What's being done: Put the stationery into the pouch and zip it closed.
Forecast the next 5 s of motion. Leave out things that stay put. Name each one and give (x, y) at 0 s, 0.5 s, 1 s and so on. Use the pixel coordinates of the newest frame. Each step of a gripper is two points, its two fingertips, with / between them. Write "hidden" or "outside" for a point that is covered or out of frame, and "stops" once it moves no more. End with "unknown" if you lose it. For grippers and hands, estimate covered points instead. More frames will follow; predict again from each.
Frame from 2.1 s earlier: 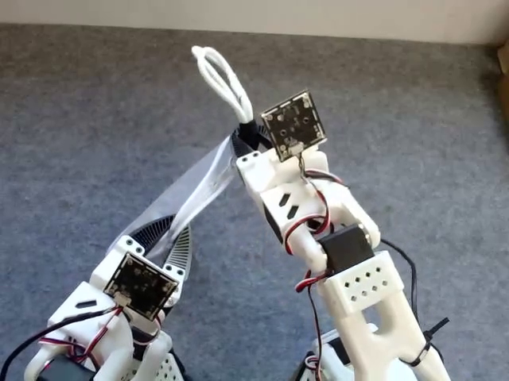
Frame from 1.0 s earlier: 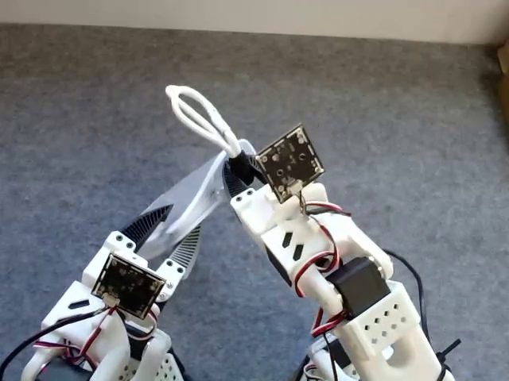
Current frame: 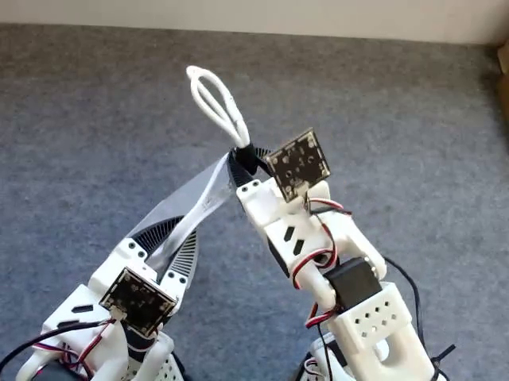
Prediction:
translucent zipper pouch: (185, 210) (186, 208) (189, 205) (193, 210) (190, 214) (183, 217) (172, 221) (202, 201) (219, 198) (227, 206) (254, 213)
left gripper: (185, 216)/(196, 225) (186, 216)/(197, 225) (188, 215)/(198, 225) (173, 217)/(197, 229) (172, 217)/(199, 231) (175, 217)/(198, 229) (181, 217)/(193, 223) (172, 220)/(179, 223) (168, 221)/(181, 227) (167, 220)/(194, 233) (151, 207)/(185, 219)
right gripper: (232, 150)/(249, 147) (239, 142)/(256, 138) (251, 133)/(268, 129) (245, 150)/(261, 144) (235, 156)/(251, 152) (229, 157)/(246, 153) (233, 153)/(250, 149) (280, 128)/(295, 125) (285, 116)/(301, 114) (263, 113)/(282, 110) (219, 133)/(240, 121)

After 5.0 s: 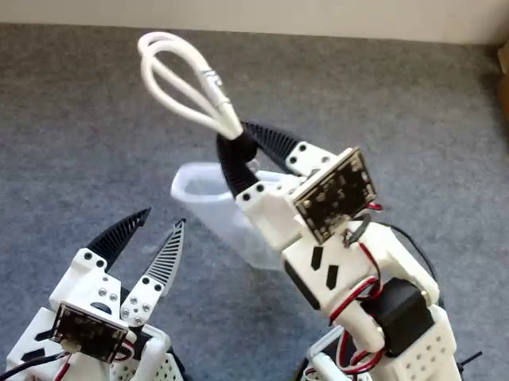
translucent zipper pouch: (254, 213) (230, 231) (223, 244) (215, 238) (204, 217) (250, 176) (288, 164) (284, 193) (255, 203) (251, 203) (247, 206)
left gripper: (151, 207)/(185, 219) (150, 190)/(183, 200) (143, 181)/(177, 189) (135, 214)/(179, 228) (138, 235)/(197, 262) (147, 236)/(207, 263) (147, 236)/(208, 263) (150, 234)/(211, 262) (164, 217)/(224, 244) (188, 190)/(242, 214) (201, 186)/(245, 208)
right gripper: (219, 133)/(240, 121) (204, 154)/(224, 142) (189, 177)/(207, 162) (178, 168)/(198, 152) (183, 134)/(207, 121) (245, 75)/(265, 70) (270, 59)/(291, 54) (239, 90)/(258, 81) (212, 105)/(231, 96) (205, 106)/(225, 97) (199, 114)/(218, 105)

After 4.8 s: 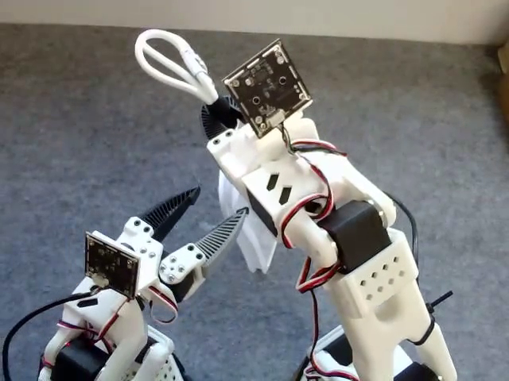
translucent zipper pouch: (251, 203) (240, 210) (241, 205) (238, 196) (238, 194) (237, 194) (232, 190) (211, 186) (194, 195) (177, 205) (177, 205)
left gripper: (200, 187)/(248, 208) (204, 184)/(241, 208) (204, 187)/(220, 189) (194, 198)/(211, 201) (191, 198)/(208, 201) (190, 199)/(209, 202) (178, 199)/(210, 204) (158, 195)/(191, 197) (151, 199)/(169, 200) (143, 202)/(147, 203) (154, 231)/(159, 232)
right gripper: (205, 106)/(225, 97) (189, 128)/(208, 118) (204, 116)/(224, 106) (233, 92)/(251, 86) (253, 79)/(271, 74) (265, 73)/(284, 68) (266, 87)/(297, 72) (257, 121)/(302, 86) (279, 163)/(306, 144) (301, 206)/(309, 202) (292, 240)/(300, 237)

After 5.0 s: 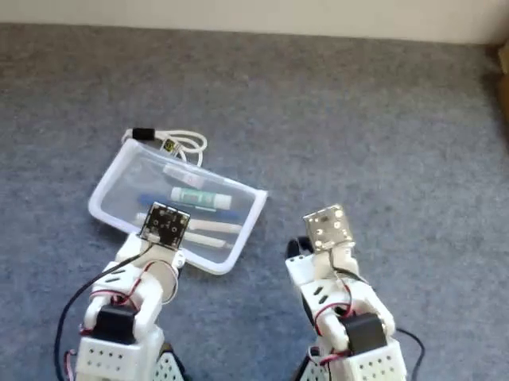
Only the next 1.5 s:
left gripper: (154, 231)/(159, 232) (157, 242)/(161, 243) (152, 254)/(156, 255) (150, 259)/(154, 260)
right gripper: (292, 240)/(300, 237) (292, 255)/(300, 252) (294, 267)/(301, 264) (294, 272)/(301, 269)

